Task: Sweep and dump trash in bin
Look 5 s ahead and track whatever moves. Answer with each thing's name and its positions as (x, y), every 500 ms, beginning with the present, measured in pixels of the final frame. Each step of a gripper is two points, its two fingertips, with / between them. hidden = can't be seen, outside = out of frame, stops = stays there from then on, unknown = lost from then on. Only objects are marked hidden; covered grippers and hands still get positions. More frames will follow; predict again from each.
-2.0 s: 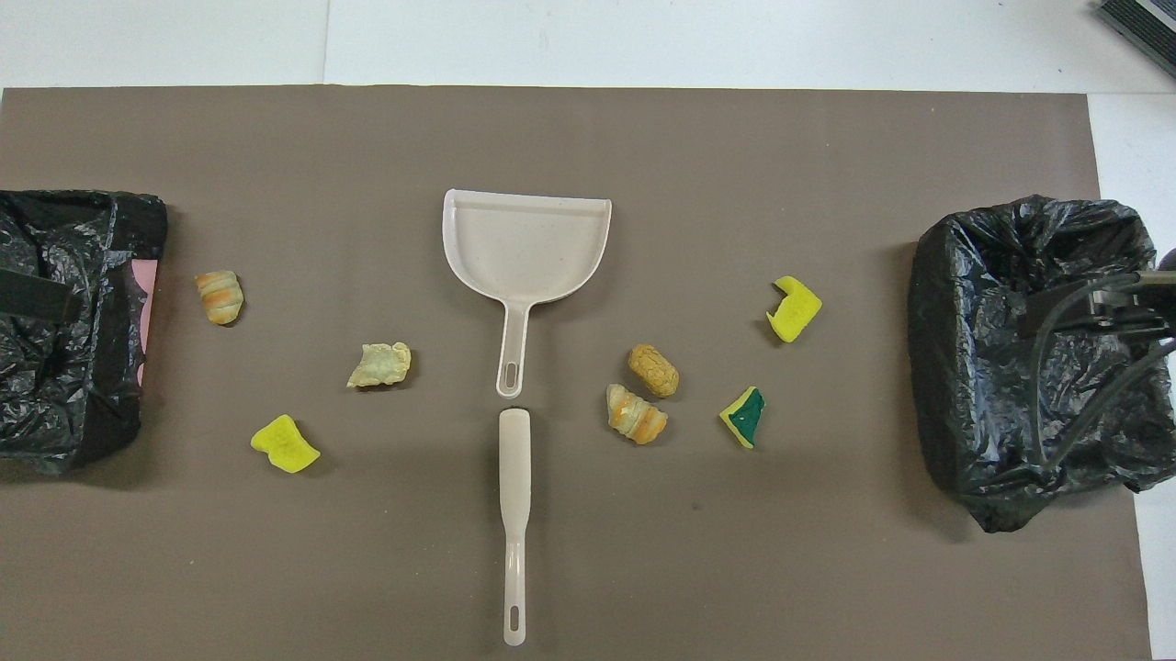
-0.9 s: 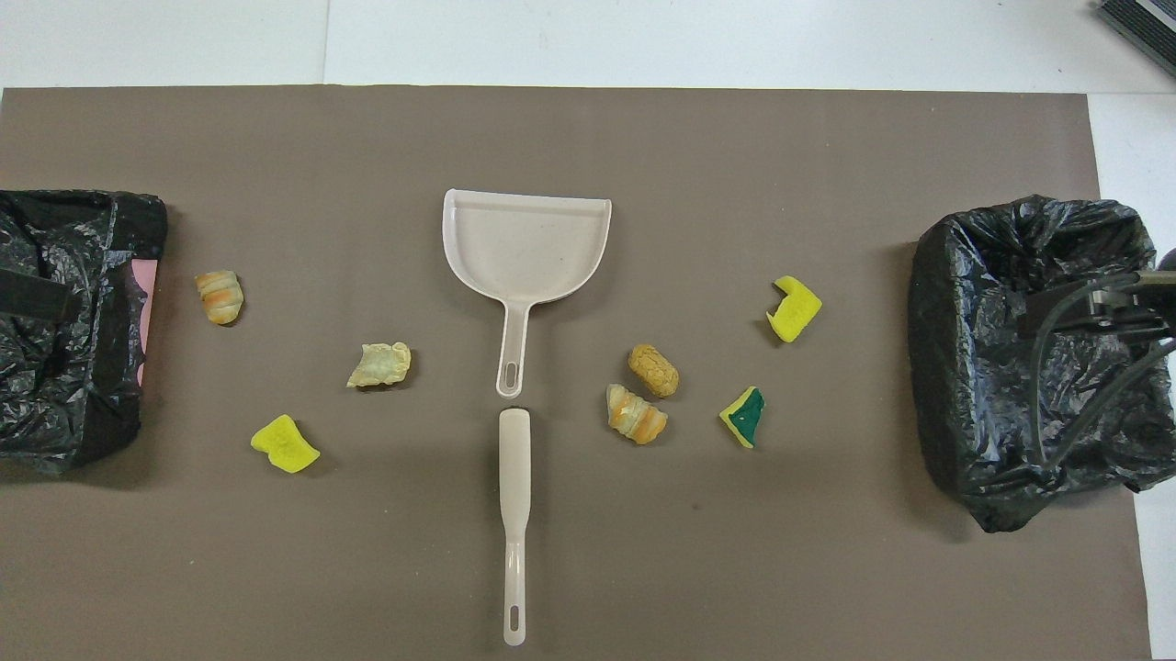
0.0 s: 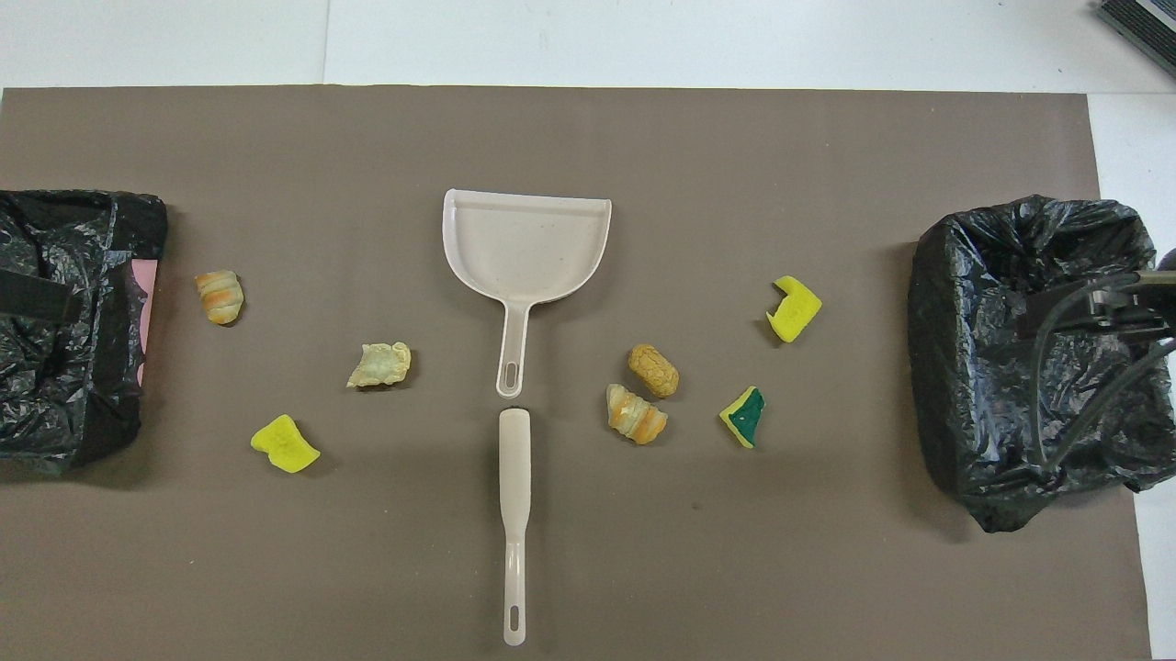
beige hand brush: (514, 523) (514, 523) (514, 523) (514, 523) (514, 523) (514, 523) (514, 523) (496, 526) (424, 519) (309, 453) (210, 372)
robot's left gripper: (62, 307)/outside (107, 348)/outside (294, 424)/(200, 409) (427, 472)/(345, 461) (506, 523)/(431, 515) (541, 569)/(471, 561) (528, 574)/(491, 571) (514, 571)/(494, 570) (434, 564)/(413, 563) (316, 509)/(294, 511) (214, 417)/(191, 421)
robot's right gripper: (1124, 331)/(1024, 327) (1135, 331)/(1034, 327) (1050, 321)/(957, 325) (865, 293)/(785, 305) (687, 313)/(612, 313) (581, 306)/(510, 295) (547, 332)/(491, 326) (542, 345)/(494, 342) (531, 343)/(509, 342) (557, 322)/(534, 323) (584, 320)/(563, 332)

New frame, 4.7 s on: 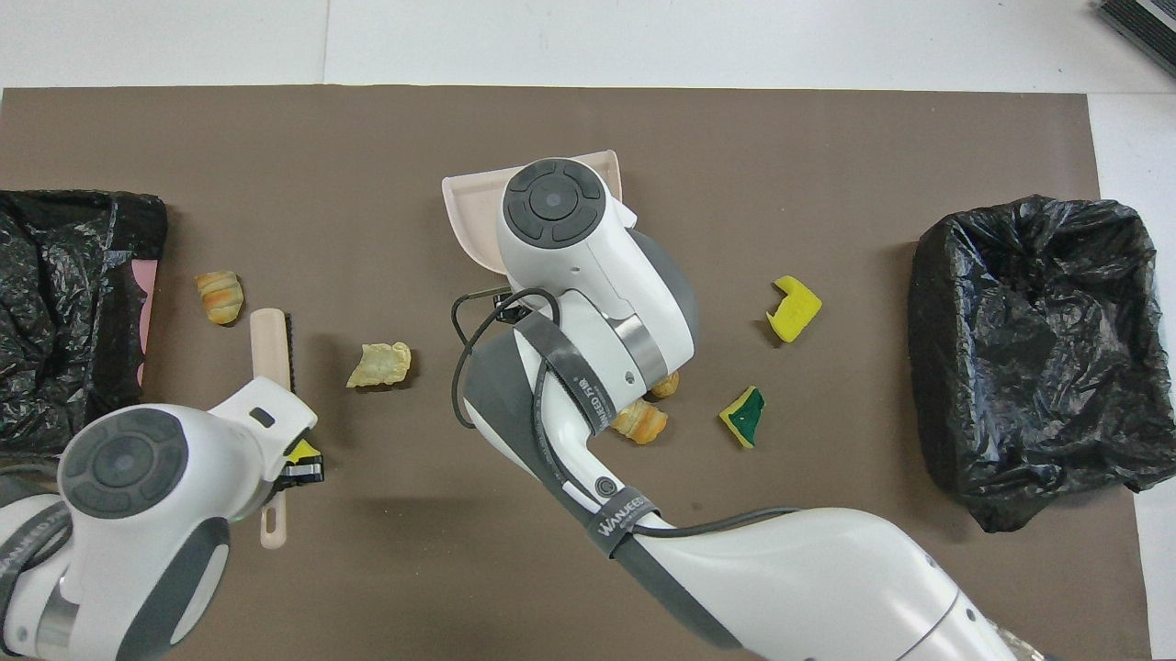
beige dustpan: (538, 248) (505, 278) (527, 359) (532, 388) (534, 404) (532, 407) (531, 408) (531, 408) (531, 409) (531, 428) (527, 434)
beige hand brush: (272, 428) (182, 346) (166, 336) (203, 354) (303, 389) (304, 442) (270, 486) (230, 528) (253, 507) (289, 457) (347, 447)
small striped croissant: (220, 296) (220, 296) (220, 296) (240, 304) (339, 338) (380, 365) (386, 369) (386, 369) (386, 369) (386, 369) (415, 366)
pale pastry piece: (380, 365) (380, 365) (380, 365) (380, 365) (384, 367) (414, 392) (421, 397) (421, 397) (419, 397) (419, 400) (440, 400)
yellow sponge piece: (285, 442) (285, 442) (285, 442) (285, 442) (285, 442) hidden (285, 442) (285, 442) (285, 442) (317, 413) (384, 403)
robot's left gripper: (285, 475)/(262, 478) (193, 395)/(170, 397) (167, 384)/(144, 383) (197, 402)/(176, 399) (304, 435)/(284, 432) (310, 485)/(288, 482) (279, 534)/(255, 538) (255, 573)/(232, 584) (288, 544)/(268, 557) (321, 491)/(302, 502) (353, 487)/(333, 488)
robot's right gripper: (569, 316)/(545, 320) (589, 329)/(572, 346) (616, 366)/(610, 388) (617, 377)/(615, 400) (614, 382)/(615, 405) (611, 385)/(612, 408) (611, 385)/(612, 408) (612, 386)/(614, 408) (614, 388)/(616, 410) (613, 405)/(615, 427) (605, 434)/(603, 457)

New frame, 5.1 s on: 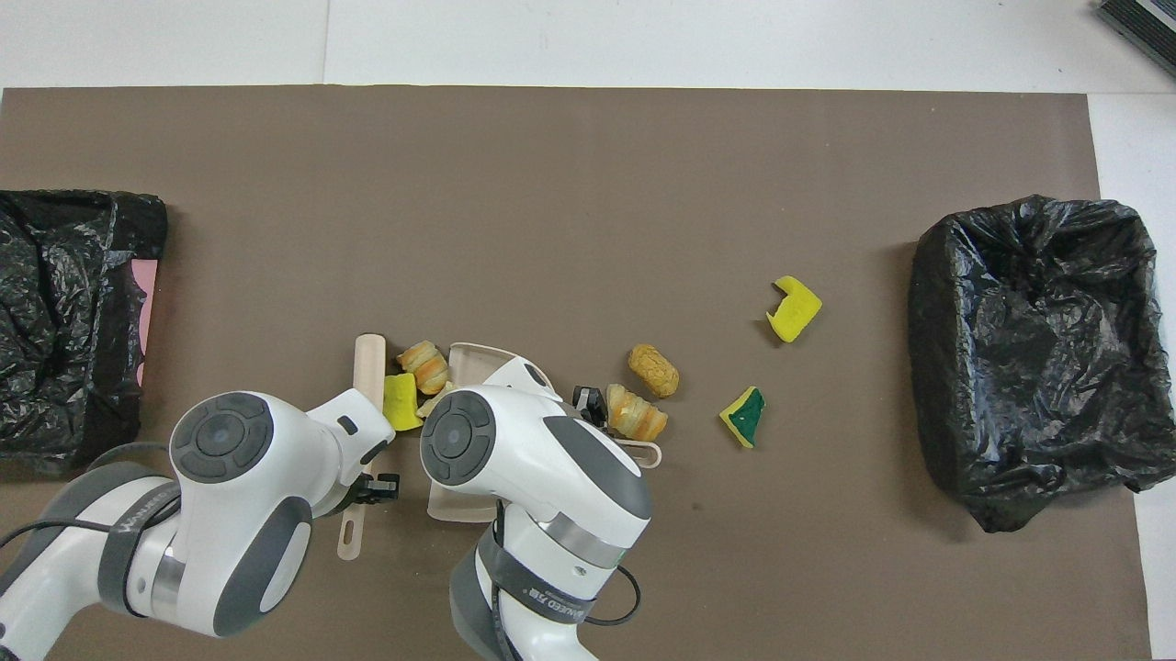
beige dustpan: (526, 435) (526, 435) (527, 428) (549, 392) (620, 347) (729, 309) (876, 298) (1043, 310) (1155, 343) (1161, 353) (1168, 385)
beige hand brush: (360, 446) (420, 490) (421, 501) (399, 486) (414, 513) (453, 569) (475, 596) stops
small striped croissant: (423, 365) hidden hidden (570, 391) (636, 357) (747, 315) (894, 305) (1064, 316) (1173, 342) (1155, 357) (1065, 380)
pale pastry piece: (445, 400) hidden hidden hidden (650, 288) (711, 272) (854, 261) (1022, 272) (1143, 303) (1122, 309) (1018, 337)
yellow sponge piece: (399, 402) (466, 466) (492, 465) (521, 429) (596, 386) (707, 350) (855, 341) (1026, 354) (1140, 384) (1113, 391) (1033, 417)
robot's left gripper: (367, 492)/(347, 492) (420, 540)/(401, 535) (429, 553)/(409, 551) (393, 531)/(372, 531) (417, 551)/(396, 552) (466, 628)/(445, 628) (486, 654)/(466, 655) (493, 649)/(473, 651) (509, 639)/(457, 642) (483, 531)/(406, 528) (398, 436)/(307, 425)
robot's right gripper: (604, 437)/(602, 459) (605, 437)/(602, 460) (606, 432)/(603, 455) (633, 394)/(630, 417) (716, 338)/(715, 362) (836, 297)/(836, 321) (970, 277)/(972, 301) outside outside outside outside

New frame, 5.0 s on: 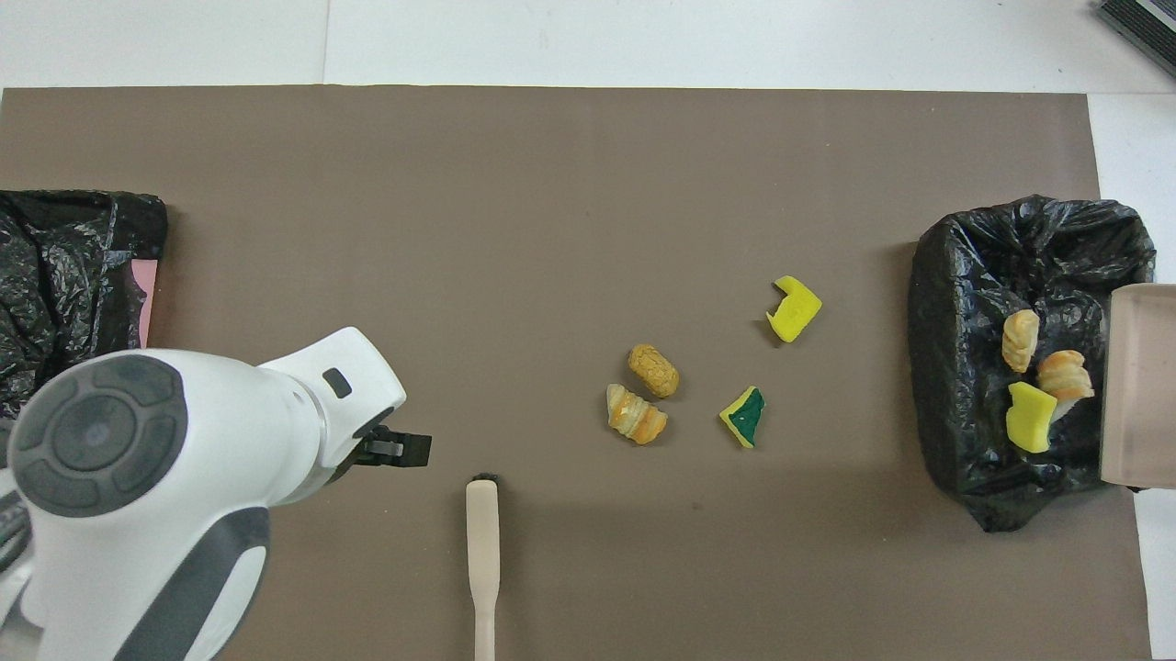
beige dustpan: (1169, 386) (1162, 380) (1036, 349) (872, 321) (742, 299) (666, 289) (586, 292) (553, 295) (542, 303) stops
pale pastry piece: (1020, 338) (995, 333) hidden (994, 332) hidden (994, 332) stops
robot's left gripper: (403, 443)/(313, 433) (329, 399)/(229, 384) (264, 359)/(157, 346) (160, 293)/(50, 283) (83, 298)/outside (70, 313)/outside (81, 319)/outside (79, 324)/outside (77, 324)/outside (77, 324)/outside (127, 315)/(12, 303)
robot's right gripper: outside outside outside (988, 360)/(980, 383) (845, 379)/(829, 395) (721, 385)/(699, 392) (599, 379)/(575, 378) (551, 373)/(519, 371) (549, 408)/(476, 408) (515, 539)/(439, 544) (523, 618)/(452, 630)

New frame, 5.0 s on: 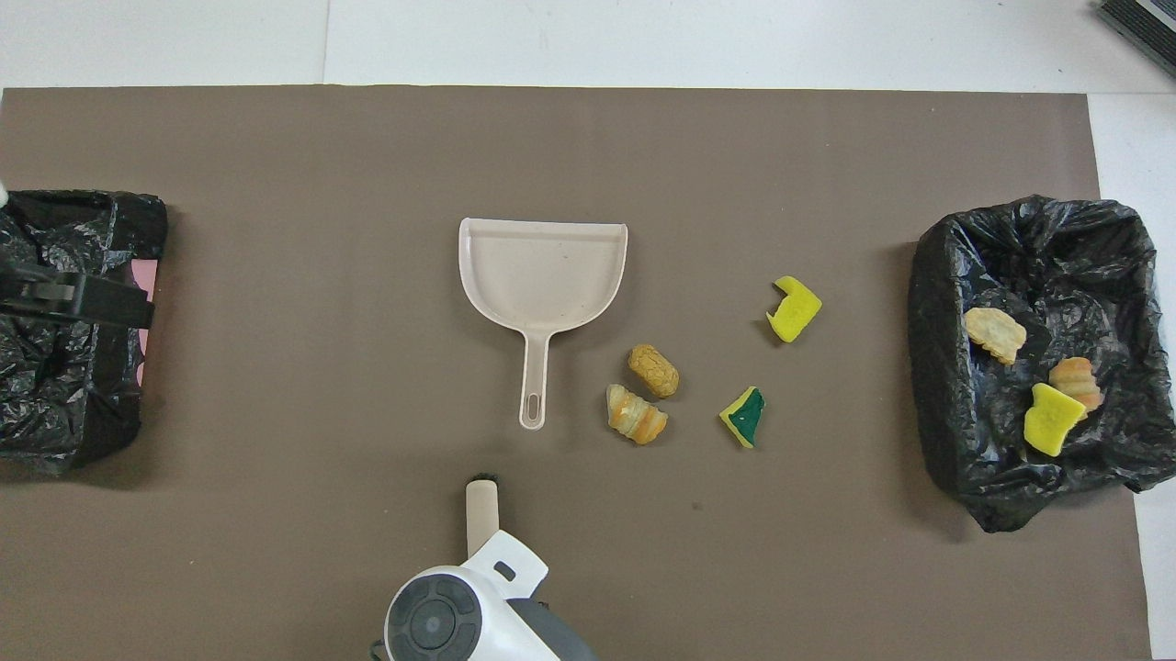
beige dustpan: (542, 303) (542, 303) (542, 303) (542, 303) (542, 302) (542, 301) (539, 310) (530, 322) (494, 342) (469, 358) (477, 372)
beige hand brush: (483, 593) (485, 595) (512, 595) (613, 561) (697, 497) (766, 433) (808, 414) (814, 410) (748, 430) (729, 422) (754, 417)
notched yellow sponge piece: (794, 308) (794, 308) (794, 308) (794, 308) (794, 308) (794, 308) (784, 311) (760, 319) (689, 343) stops
green and yellow sponge piece: (742, 417) (742, 417) (742, 417) (742, 417) (742, 417) (742, 417) (742, 417) (737, 419) (713, 430) (702, 432) (702, 432)
robot's left gripper: (137, 313)/(24, 300) (355, 306)/(266, 291) (499, 340)/(425, 330) (542, 350)/(473, 343) (562, 373)/(494, 368) (541, 372)/(519, 371) (534, 377)/(512, 374) (480, 405)/(460, 392) (407, 403)/(394, 383) (369, 400)/(362, 378) (374, 409)/(370, 387)
robot's right gripper: (524, 620)/(453, 631) (499, 641)/(480, 643) (514, 648)/(494, 649) (617, 619)/(595, 617) (704, 548)/(683, 546) (781, 465)/(761, 464) (858, 437)/(838, 436) (828, 440)/(809, 440) (762, 463)/(743, 466) (748, 459)/(729, 462) (774, 451)/(755, 453)

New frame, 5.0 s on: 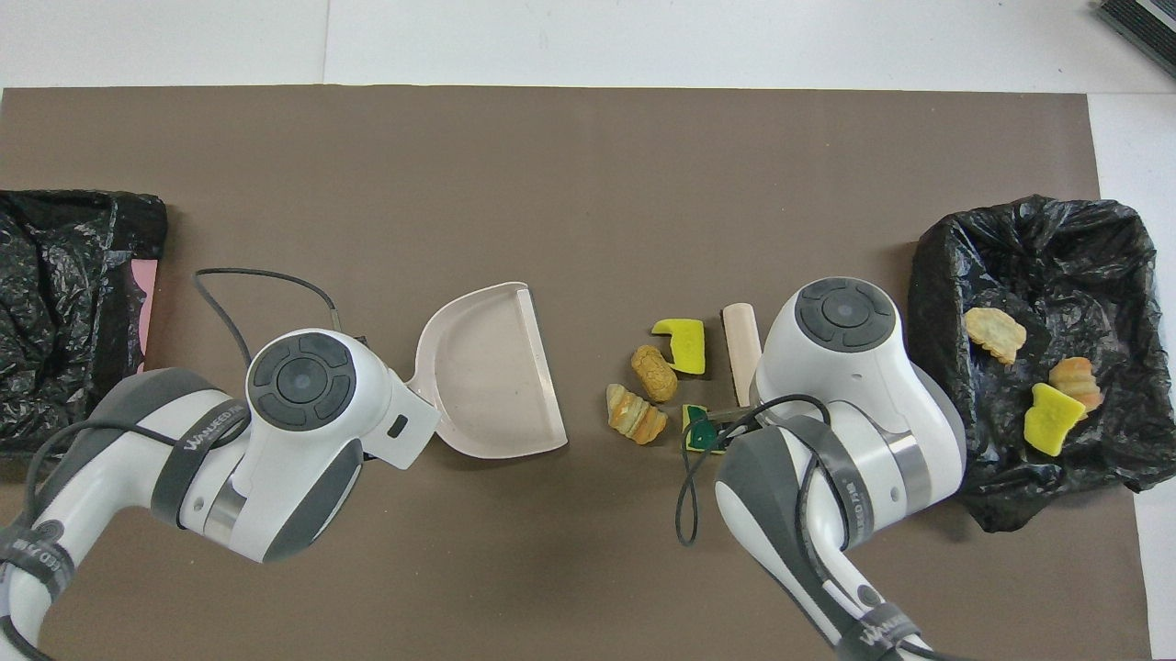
beige dustpan: (478, 373) (491, 378) (491, 378) (491, 378) (491, 378) (491, 378) (485, 392) (484, 399) stops
beige hand brush: (755, 417) (711, 425) (612, 447) (518, 436) (559, 411) hidden hidden (651, 555) (615, 508) (567, 491) (533, 475)
notched yellow sponge piece: (682, 345) (661, 348) (571, 360) (477, 358) (500, 351) (500, 351) (503, 361) (503, 368) (503, 373) (503, 373) (486, 371)
brown nugget: (652, 373) (643, 376) (563, 405) (474, 423) (481, 428) (481, 428) (478, 438) (477, 445) stops
striped croissant: (636, 415) (632, 417) (601, 435) hidden hidden (606, 422) (606, 422) (603, 406) (597, 382) (570, 364) (559, 353)
green and yellow sponge piece: (702, 432) (702, 432) hidden (671, 527) (671, 527) hidden hidden hidden (617, 420) (558, 390) (512, 384)
robot's right gripper: (773, 451)/(754, 453) (736, 455)/(718, 458) (628, 485)/(610, 488) (535, 476)/(516, 478) (572, 453)/(552, 454) (665, 512)/(644, 511) (686, 618)/(667, 607) (630, 646)/(614, 633) (612, 556)/(593, 550) (582, 535)/(563, 537) (547, 523)/(528, 525)

